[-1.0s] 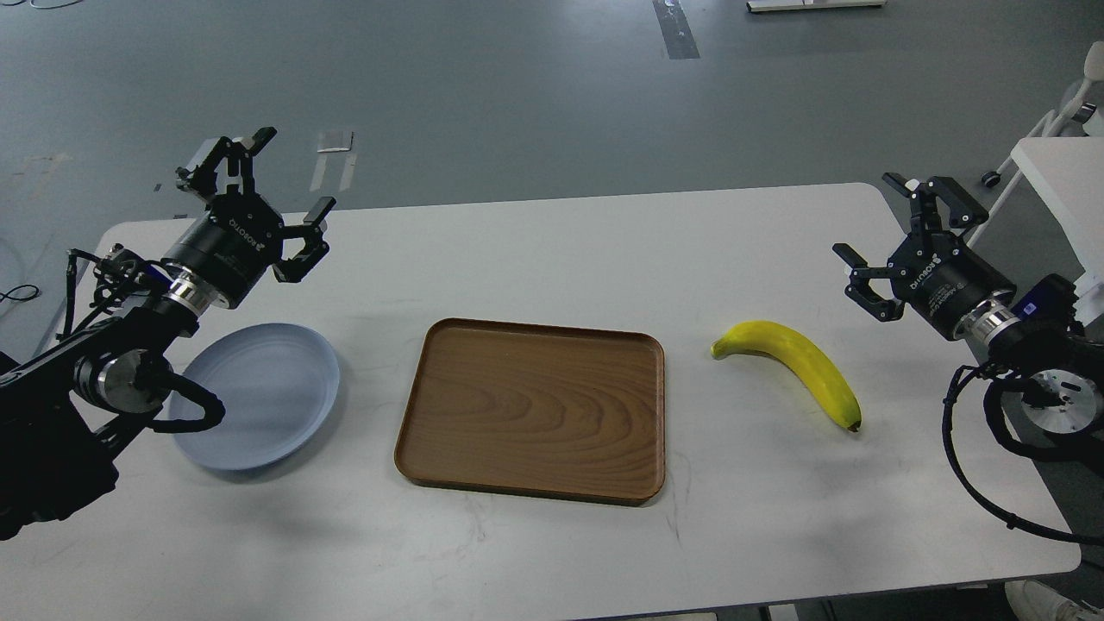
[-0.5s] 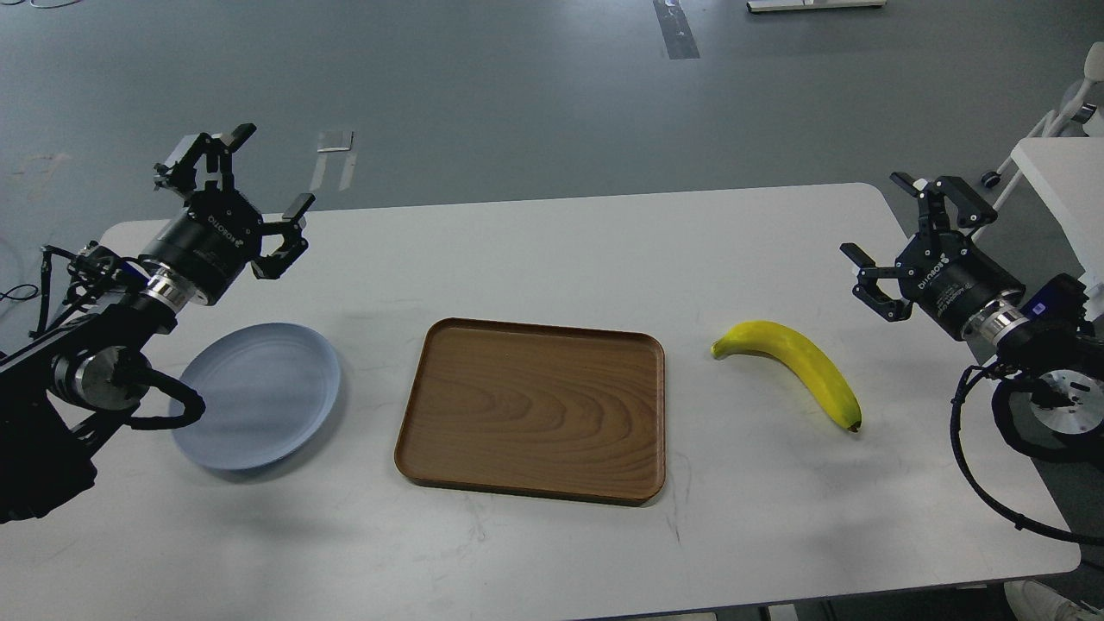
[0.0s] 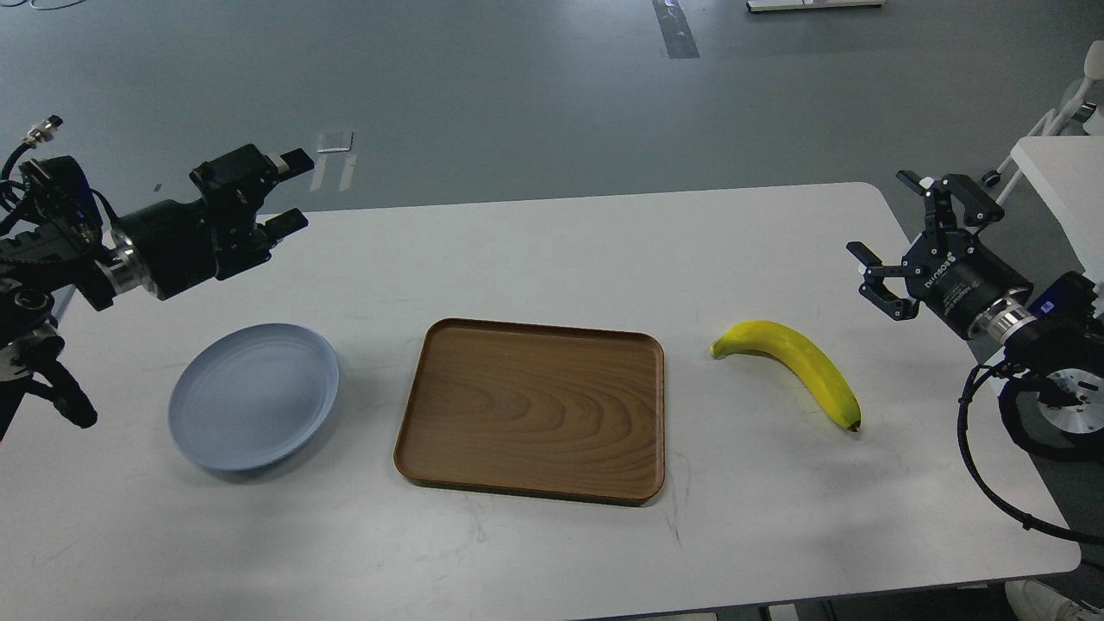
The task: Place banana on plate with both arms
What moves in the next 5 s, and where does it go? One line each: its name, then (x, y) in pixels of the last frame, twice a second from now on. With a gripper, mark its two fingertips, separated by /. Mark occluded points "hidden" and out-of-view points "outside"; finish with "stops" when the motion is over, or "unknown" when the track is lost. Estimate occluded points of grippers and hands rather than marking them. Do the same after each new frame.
light blue plate: (255, 397) (255, 397) (255, 397) (255, 397) (260, 395) (367, 290) (500, 343) (552, 383) (561, 397) stops
robot's left gripper: (304, 152)/(302, 207) (277, 313)/(223, 305) (211, 376)/(154, 373) (184, 390)/(184, 390) (189, 375)/(189, 375) (321, 252)/(321, 252) (487, 298)/(487, 298) (503, 335)/(503, 335) (531, 353)/(491, 332) (532, 233)/(494, 258) (339, 137)/(374, 200)
robot's right gripper: (911, 172)/(861, 237) (916, 171)/(866, 237) (911, 172)/(862, 238) (911, 173)/(862, 239) (911, 172)/(862, 238) (915, 167)/(866, 233) (920, 169)/(871, 235) (920, 171)/(871, 237) (937, 168)/(887, 235) (938, 169)/(888, 236) (876, 213)/(870, 275)

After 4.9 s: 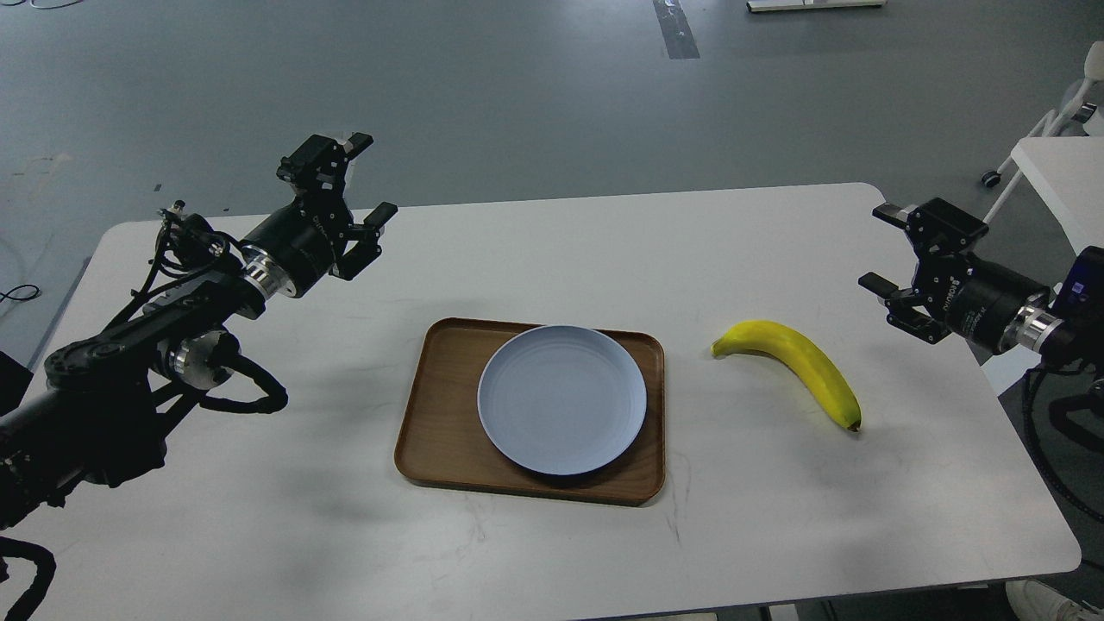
yellow banana: (797, 364) (797, 364) (797, 364) (793, 359) (771, 333) (726, 305) (643, 334) (576, 357) (565, 376) stops
robot's left gripper: (358, 133)/(386, 197) (334, 139)/(374, 202) (335, 137)/(375, 199) (332, 135)/(373, 198) (330, 133)/(371, 196) (330, 128)/(371, 192) (329, 128)/(371, 191) (333, 129)/(374, 192) (331, 126)/(373, 190) (331, 127)/(373, 190) (341, 131)/(382, 194)
robot's right gripper: (886, 206)/(870, 271) (821, 271)/(866, 288) (779, 332)/(831, 320) (780, 359)/(824, 346) (799, 360)/(801, 359) (711, 291)/(714, 290) (611, 342)/(615, 339) (581, 361)/(593, 353) (565, 378)/(588, 364) (565, 351)/(612, 330) (697, 103)/(699, 167)

